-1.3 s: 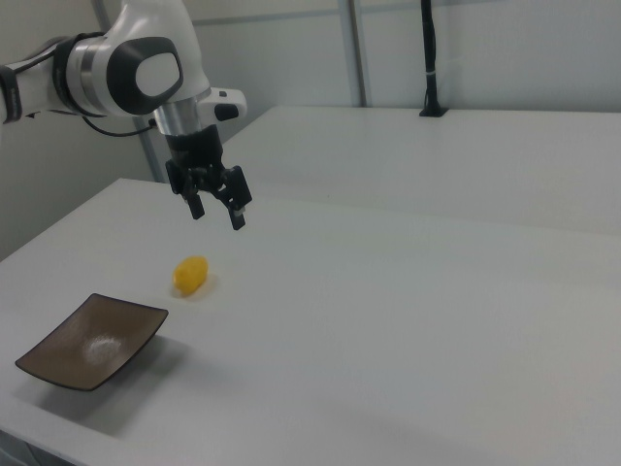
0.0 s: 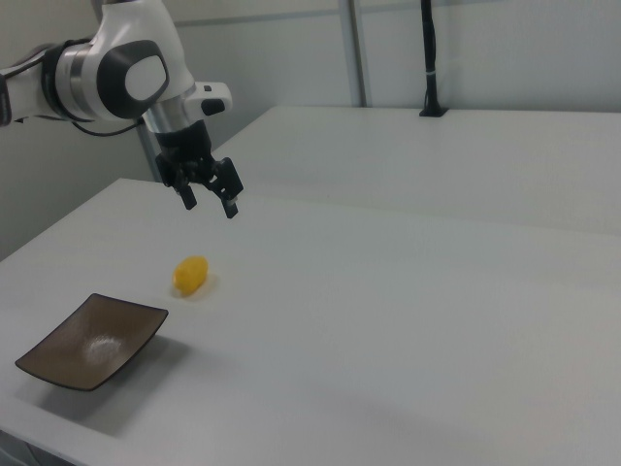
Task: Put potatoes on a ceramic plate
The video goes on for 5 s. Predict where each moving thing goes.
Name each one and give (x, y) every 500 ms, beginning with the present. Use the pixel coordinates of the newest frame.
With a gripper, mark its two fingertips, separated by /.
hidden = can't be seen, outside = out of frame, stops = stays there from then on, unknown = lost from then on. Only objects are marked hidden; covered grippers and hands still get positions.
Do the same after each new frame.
yellow potato: (190, 275) (190, 275) (190, 275) (190, 275) (190, 275) (190, 275) (190, 275) (190, 273) (184, 262) (179, 250) (169, 246)
gripper: (232, 215)/(195, 208) (229, 220)/(191, 214) (220, 229)/(185, 221) (216, 241)/(181, 234) (207, 248)/(173, 241) (201, 262)/(168, 255) (201, 273)/(169, 266) (205, 281)/(174, 276) (201, 281)/(179, 277) (201, 258)/(179, 254) (186, 254)/(162, 251)

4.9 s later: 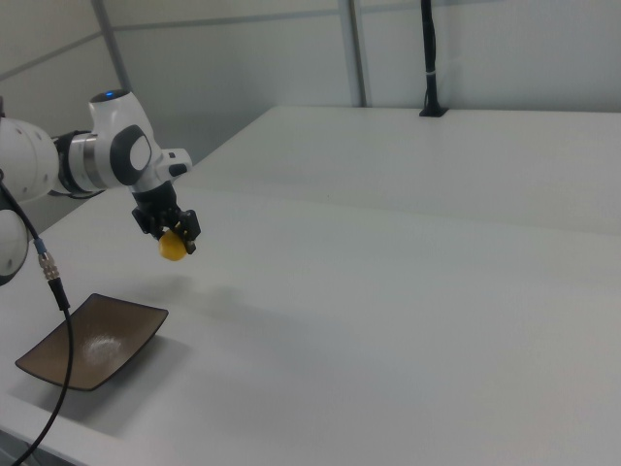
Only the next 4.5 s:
yellow potato: (176, 242) (153, 258) (130, 275) (110, 293) (105, 316) (100, 339) stops
gripper: (192, 252)/(169, 249) (166, 267)/(141, 265) (141, 281)/(114, 283) (132, 298)/(101, 301) (134, 296)/(96, 299) (135, 289)/(95, 293) (143, 260)/(104, 262) (198, 214)/(161, 206) (235, 228)/(199, 217) (254, 241)/(218, 229)

